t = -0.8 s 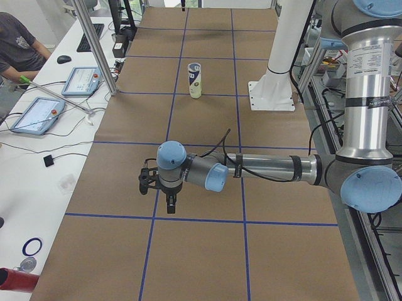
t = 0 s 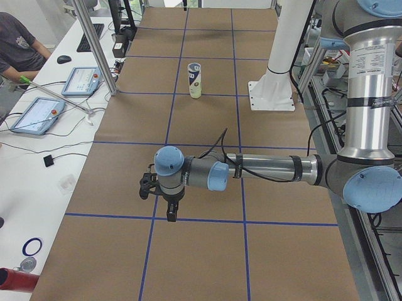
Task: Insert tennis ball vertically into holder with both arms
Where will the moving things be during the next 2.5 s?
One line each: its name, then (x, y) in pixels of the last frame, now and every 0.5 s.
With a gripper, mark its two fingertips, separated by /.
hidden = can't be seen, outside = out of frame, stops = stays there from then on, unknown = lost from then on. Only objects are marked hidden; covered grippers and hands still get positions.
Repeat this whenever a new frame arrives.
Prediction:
robot's left gripper: (174, 218)/(177, 196) (180, 228)/(181, 206) (180, 225)/(180, 202) (180, 224)/(180, 201) (177, 220)/(178, 198) (174, 217)/(175, 194)

